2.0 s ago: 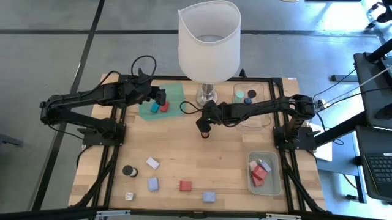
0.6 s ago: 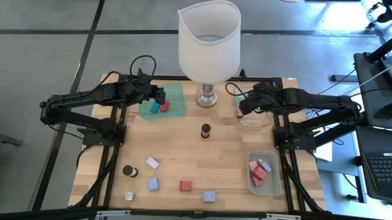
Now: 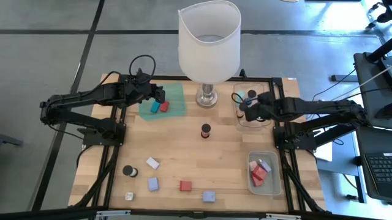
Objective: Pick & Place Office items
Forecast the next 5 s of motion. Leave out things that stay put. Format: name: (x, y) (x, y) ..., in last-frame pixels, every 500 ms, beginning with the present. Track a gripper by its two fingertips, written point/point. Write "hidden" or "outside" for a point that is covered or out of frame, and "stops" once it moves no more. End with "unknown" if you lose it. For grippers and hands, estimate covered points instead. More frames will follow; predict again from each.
red bottle with black cap: (206, 131) (206, 131) (206, 131) (206, 131) (206, 131) (206, 131) (206, 131) (206, 131) (206, 131) (206, 131) (211, 124)
robot's right gripper: (252, 108)/(260, 106) (248, 111)/(256, 109) (249, 112)/(256, 111) (250, 107)/(258, 106) (250, 105)/(259, 105) (248, 105)/(260, 103) (229, 106)/(237, 98) (213, 127)/(215, 114) (202, 137)/(202, 124) (201, 135)/(203, 123) (201, 131)/(204, 124)

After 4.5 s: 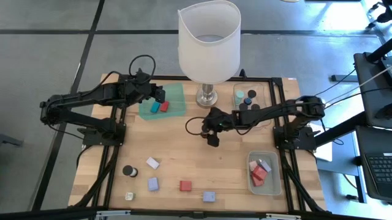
red bottle with black cap: (206, 131) (211, 124) (217, 117) hidden hidden hidden hidden hidden hidden hidden (244, 121)
robot's left gripper: (156, 84)/(162, 86) (156, 84)/(162, 86) (156, 84)/(162, 86) (156, 84)/(162, 86) (156, 84)/(162, 86) (160, 88)/(167, 90) (162, 88)/(168, 90) (161, 87)/(167, 89) (161, 87)/(167, 89) (159, 86)/(165, 90) (164, 101)/(167, 107)
robot's right gripper: (201, 135)/(203, 123) (201, 131)/(204, 124) (204, 121)/(207, 115) (236, 110)/(242, 105) (246, 111)/(253, 106) (243, 115)/(249, 111) (241, 116)/(248, 113) (240, 117)/(248, 114) (239, 119)/(248, 114) (238, 114)/(250, 108) (230, 105)/(241, 98)

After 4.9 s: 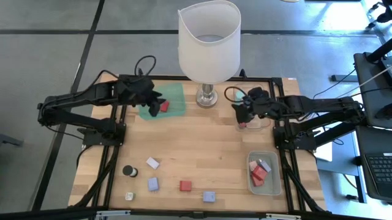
robot's left gripper: (162, 95)/(165, 100) (163, 136)/(161, 143) (156, 155)/(153, 162) (156, 163)/(151, 168) (156, 162)/(152, 168) (157, 164)/(152, 170) (157, 162)/(152, 170) (151, 156)/(145, 164) (152, 156)/(146, 165) (157, 161)/(152, 170) (158, 160)/(153, 168)
robot's right gripper: (232, 105)/(242, 98) (223, 114)/(234, 106) (220, 123)/(230, 114) (220, 124)/(230, 115) (220, 119)/(231, 111) (220, 118)/(231, 111) (220, 117)/(231, 110) (221, 114)/(232, 107) stops

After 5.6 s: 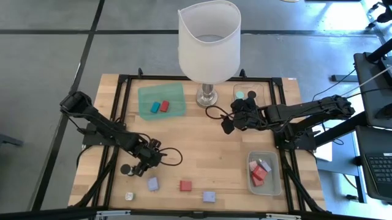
robot's left gripper: (156, 159)/(151, 167) (156, 158)/(150, 166) (155, 158)/(150, 165) (157, 153)/(154, 158) (165, 111)/(166, 118) (156, 99)/(159, 104) (154, 101)/(157, 105) (153, 102)/(157, 107) (151, 100)/(156, 106) (162, 88)/(167, 93) (165, 96)/(170, 100)
robot's right gripper: (221, 115)/(231, 106) (221, 115)/(231, 106) (221, 115)/(231, 106) (221, 115)/(231, 106) (221, 115)/(231, 106) (220, 113)/(231, 105) (220, 112)/(232, 104) (220, 111)/(232, 105) (218, 114)/(230, 107) (213, 121)/(224, 114) (210, 139)/(216, 127)

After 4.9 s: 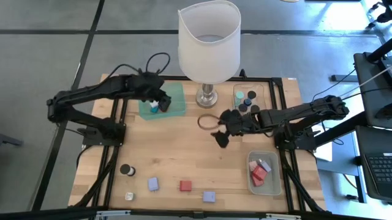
robot's left gripper: (165, 93)/(171, 98) (166, 103)/(172, 107) (166, 104)/(172, 109) (162, 105)/(167, 110) (162, 108)/(167, 114) (161, 107)/(167, 113) (161, 108)/(167, 113) (161, 108)/(167, 113) (161, 108)/(167, 113) (161, 107)/(167, 112) (160, 104)/(166, 109)
robot's right gripper: (211, 134)/(218, 123) (209, 166)/(206, 151) (204, 188)/(201, 173) (207, 195)/(207, 180) (209, 198)/(209, 182) (210, 201)/(209, 185) (208, 206)/(207, 190) (207, 201)/(206, 186) (205, 200)/(206, 191) (222, 173)/(224, 162) (249, 160)/(252, 151)

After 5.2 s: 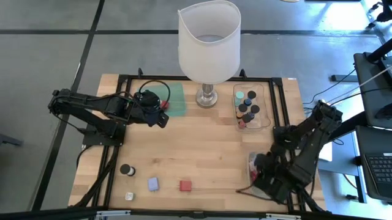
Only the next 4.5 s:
robot's left gripper: (160, 102)/(166, 107) (159, 101)/(166, 105) (159, 101)/(166, 105) (160, 104)/(167, 108) (165, 143)/(167, 151) (169, 164)/(169, 172) (181, 182)/(180, 191) (182, 183)/(179, 192) (185, 178)/(180, 191) (190, 181)/(186, 193)
robot's right gripper: (257, 168)/(261, 159) (266, 184)/(270, 176) (267, 186)/(271, 176) (258, 180)/(263, 170) (237, 163)/(241, 153) (219, 162)/(223, 152) (215, 166)/(220, 154) (215, 171)/(221, 160) stops

